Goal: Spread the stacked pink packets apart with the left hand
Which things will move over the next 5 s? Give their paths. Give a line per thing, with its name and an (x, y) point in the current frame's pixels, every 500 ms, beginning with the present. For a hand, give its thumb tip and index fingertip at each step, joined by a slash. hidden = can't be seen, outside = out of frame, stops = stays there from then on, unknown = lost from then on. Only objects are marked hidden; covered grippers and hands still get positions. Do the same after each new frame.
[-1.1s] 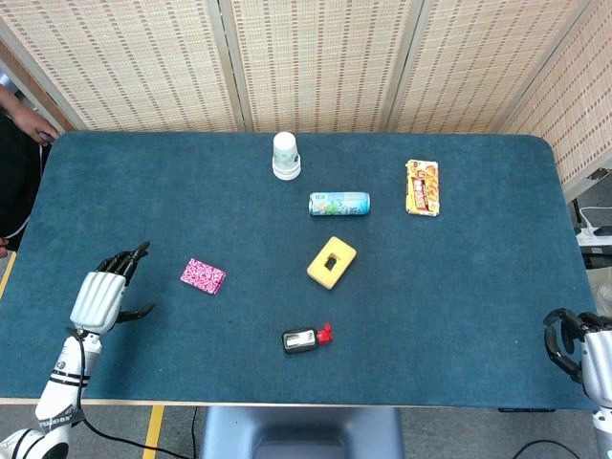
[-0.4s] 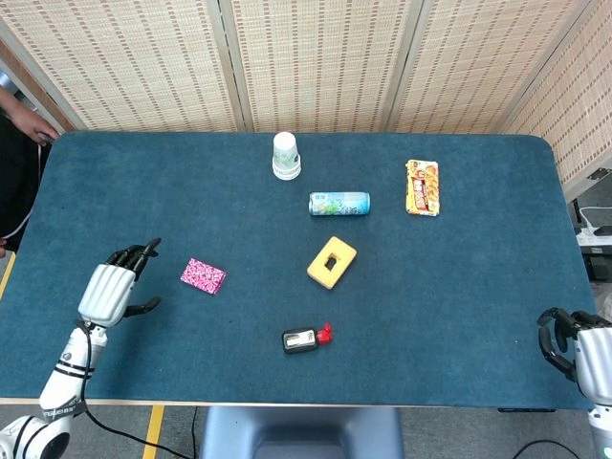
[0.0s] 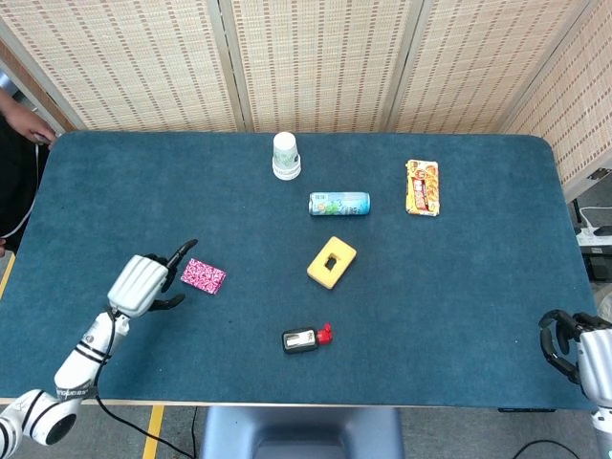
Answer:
pink patterned packet: (203, 275) (203, 275) (203, 275) (203, 275) (203, 275) (203, 275) (201, 275) (197, 273) (172, 272) (132, 275) (121, 277)
left robot hand: (184, 296)/(197, 241) (208, 293)/(231, 258) (210, 292)/(240, 256) (205, 291)/(231, 255) (203, 292)/(225, 257) (203, 291)/(218, 261) (200, 290)/(215, 259) (195, 289)/(210, 256) (173, 287)/(186, 253) (132, 291)/(141, 256) (118, 295)/(129, 255)

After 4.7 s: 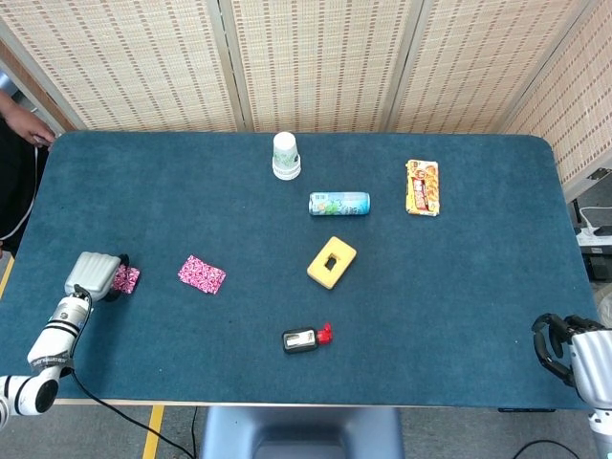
pink patterned packet: (200, 273) (200, 273) (200, 273) (200, 273) (200, 273) (200, 273) (201, 274) (202, 274) (192, 273) (169, 277) (130, 297)
left robot hand: (119, 294)/(127, 258) (117, 296)/(130, 252) (137, 293)/(152, 248) (176, 289)/(194, 248) (185, 290)/(203, 253) (193, 292)/(210, 257) (197, 291)/(213, 258) (201, 291)/(214, 259) (192, 289)/(204, 258) (170, 295)/(182, 262) (133, 315)/(141, 281)

